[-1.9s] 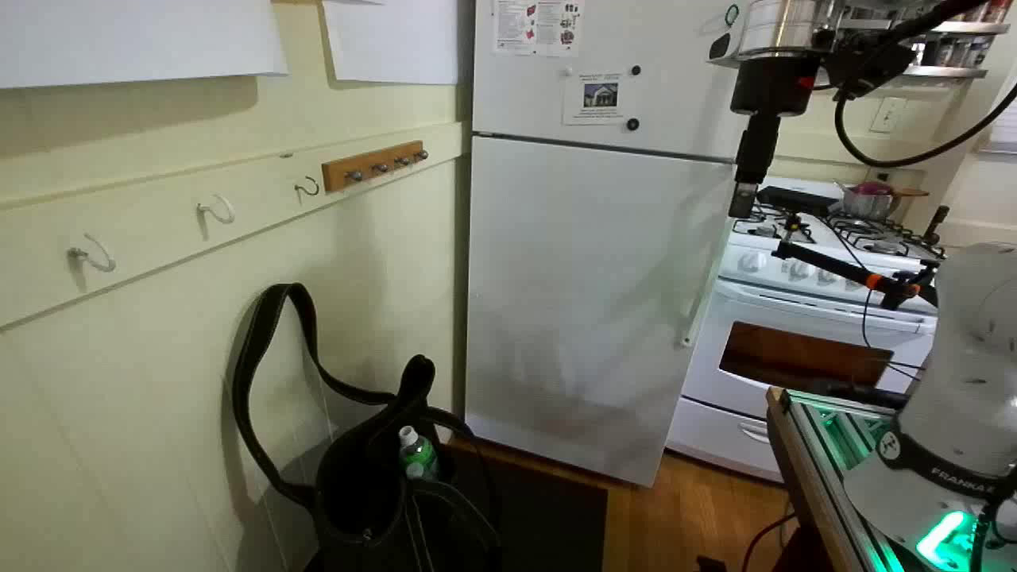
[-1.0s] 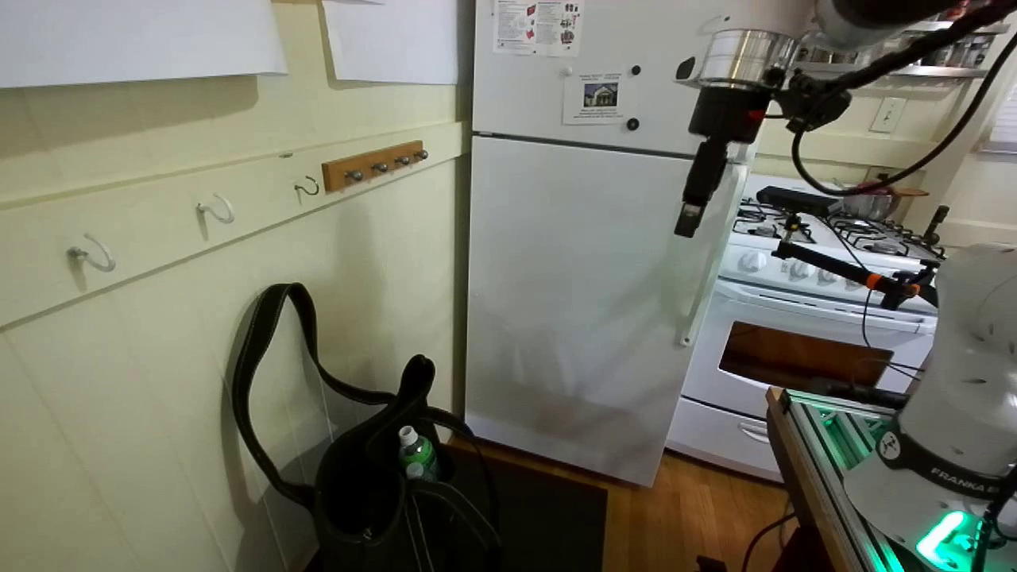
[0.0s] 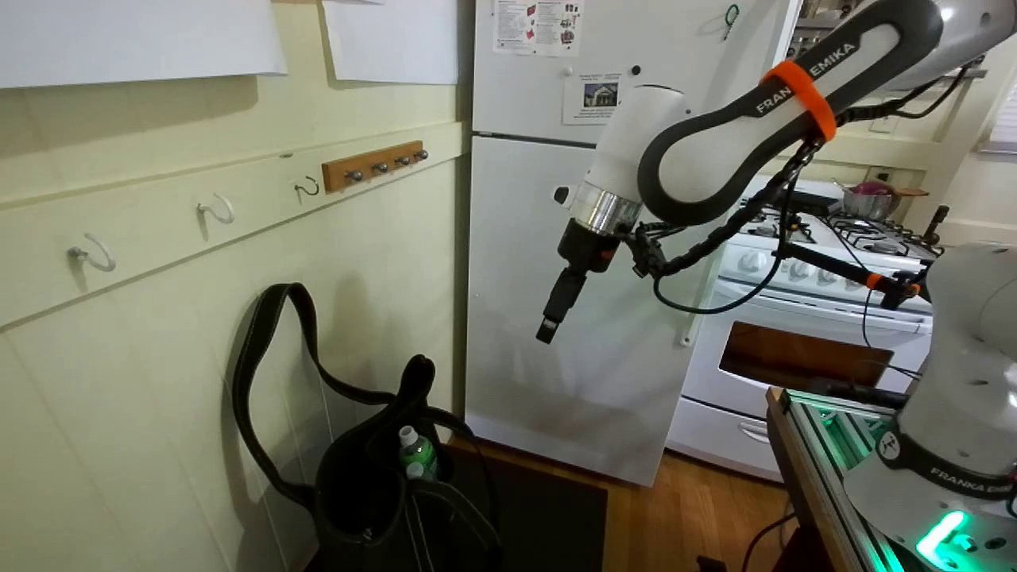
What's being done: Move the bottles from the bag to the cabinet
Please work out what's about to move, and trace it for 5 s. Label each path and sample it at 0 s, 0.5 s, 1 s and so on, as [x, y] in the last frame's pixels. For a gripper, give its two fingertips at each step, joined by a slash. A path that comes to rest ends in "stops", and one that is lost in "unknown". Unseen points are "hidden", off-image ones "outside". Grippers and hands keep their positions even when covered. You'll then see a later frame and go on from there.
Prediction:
gripper: [556, 319]/[545, 340] [542, 339]/[528, 361] [538, 346]/[523, 368] [538, 353]/[519, 375] [507, 376]/[484, 401] [474, 407]/[449, 436] [457, 426]/[432, 459] [446, 435]/[421, 468] [438, 441]/[414, 474] [429, 444]/[403, 477] [425, 457]/[406, 480]

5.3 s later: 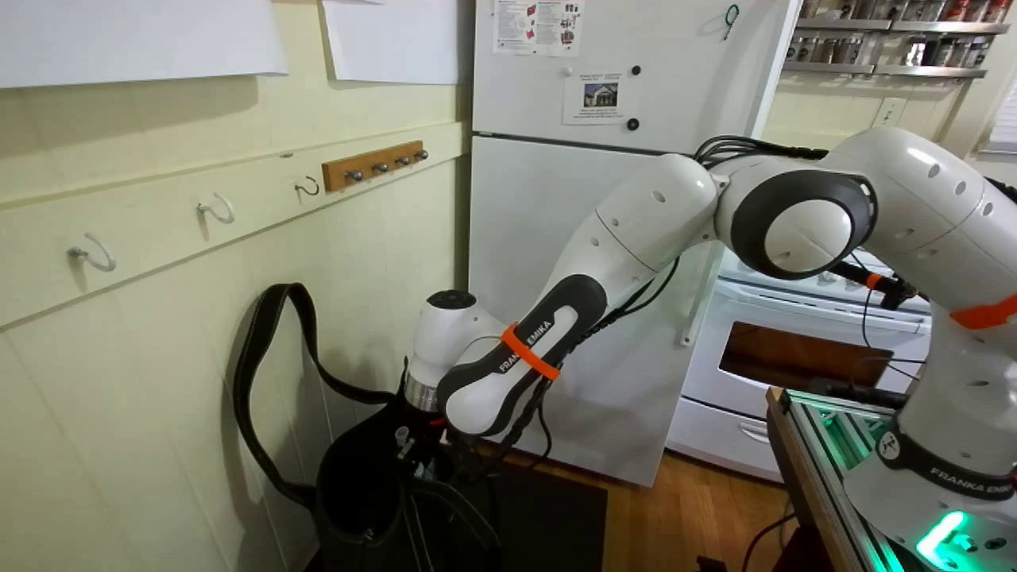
clear plastic water bottle: [424, 499] [424, 499] [427, 497] [429, 496] [430, 496] [429, 497] [429, 497] [429, 497] [430, 496] [429, 479] [433, 458]
gripper: [423, 463]/[410, 480] [421, 464]/[410, 478] [420, 461]/[409, 474] [416, 464]/[415, 465] [425, 457]/[409, 479] [427, 464]/[417, 477] [429, 460]/[417, 477] [430, 461]/[419, 476] [431, 461]/[422, 473] [427, 442]/[418, 454] [437, 410]/[429, 421]

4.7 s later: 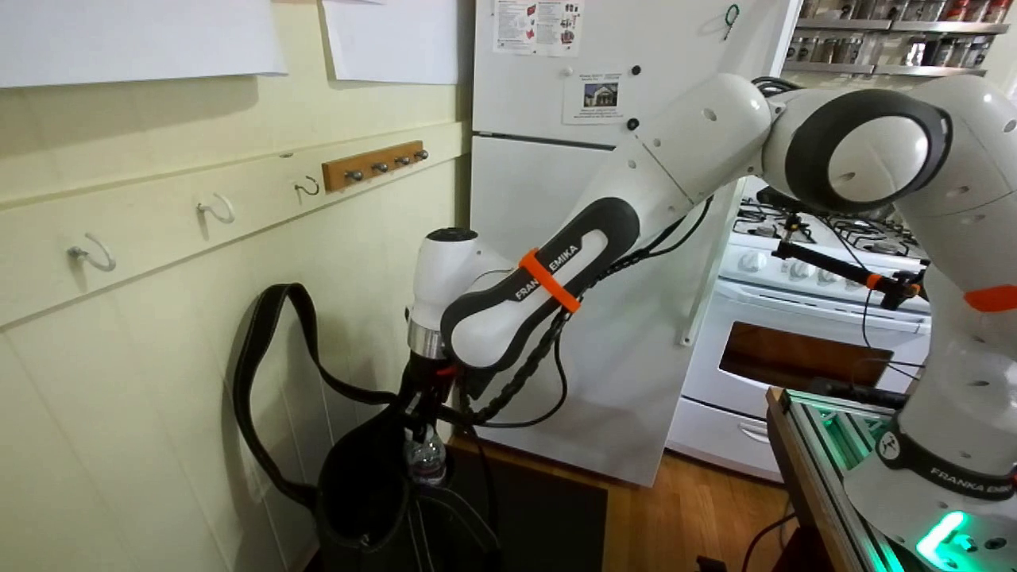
clear plastic water bottle: [427, 470] [438, 448] [458, 437] [483, 456] [502, 505] [500, 526] [497, 546] [496, 561] [497, 564] stops
gripper: [429, 427]/[421, 438] [445, 396]/[437, 407] [465, 379]/[459, 390] [487, 394]/[485, 407] [502, 441]/[502, 456] [513, 483]/[515, 500] [496, 505]/[498, 522] [496, 507]/[498, 525] [503, 522]/[504, 539] [498, 537]/[500, 555] [499, 543]/[503, 561]

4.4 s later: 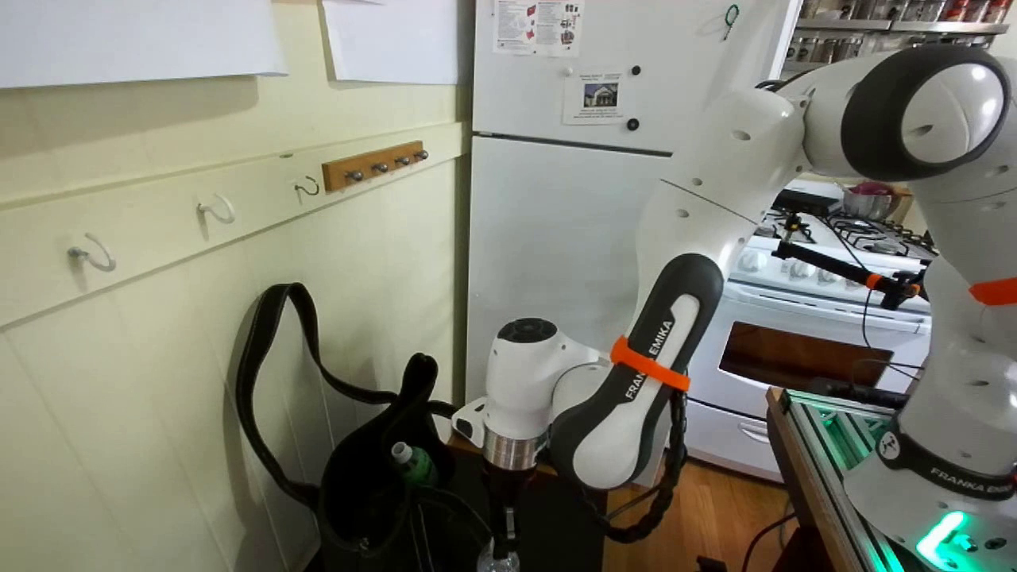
gripper: [498, 535]/[500, 553] [500, 542]/[503, 560] [496, 545]/[500, 564] [488, 528]/outside [474, 505]/[480, 557] [456, 450]/[454, 498] [448, 423]/[443, 467] [435, 429]/[431, 473] [421, 430]/[419, 475] [404, 441]/[402, 476] [395, 452]/[394, 471]

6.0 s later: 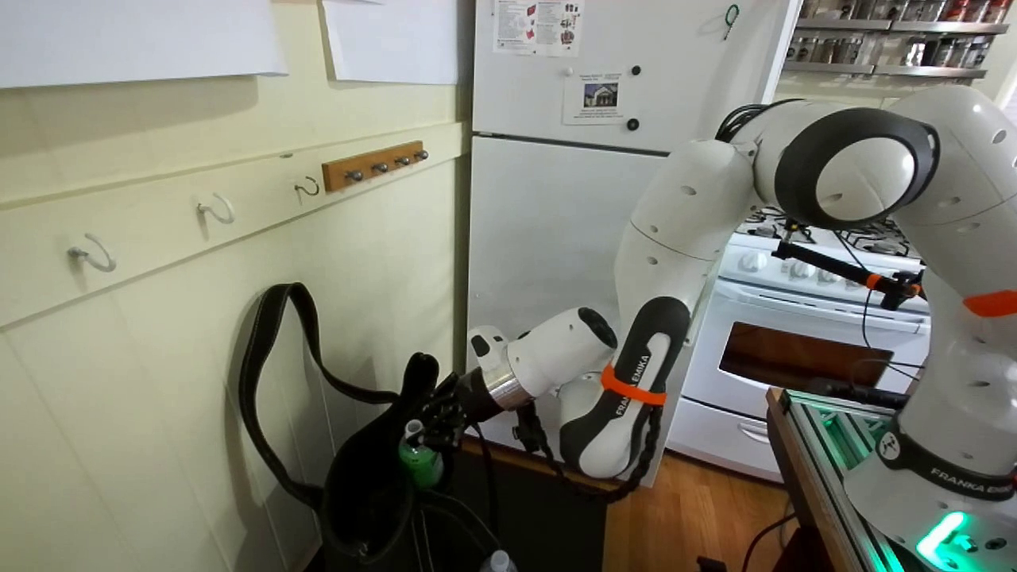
green bottle with white cap: [421, 459] [439, 423] [461, 409] [488, 421] [509, 433] [515, 431] [532, 447] [531, 462] [524, 469] stops
gripper: [413, 426]/[410, 444] [447, 386]/[443, 402] [473, 367]/[467, 381] [494, 376]/[488, 389] [522, 386]/[516, 397] [530, 381]/[522, 389] [547, 399]/[538, 404] [541, 415]/[531, 421] [530, 423]/[521, 430] [526, 429]/[517, 436] [523, 431]/[514, 439]

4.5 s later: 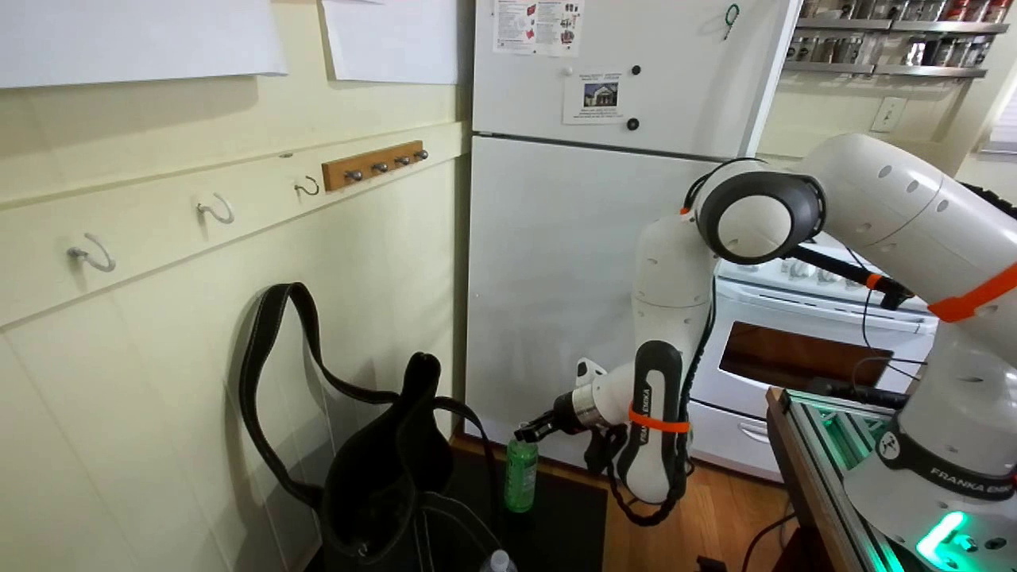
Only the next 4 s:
gripper: [526, 429]/[517, 436] [522, 431]/[514, 439] [523, 428]/[509, 443] [524, 424]/[503, 447] [519, 413]/[496, 436] [528, 410]/[508, 434] [544, 415]/[527, 440] [566, 417]/[550, 444] [580, 416]/[564, 444]

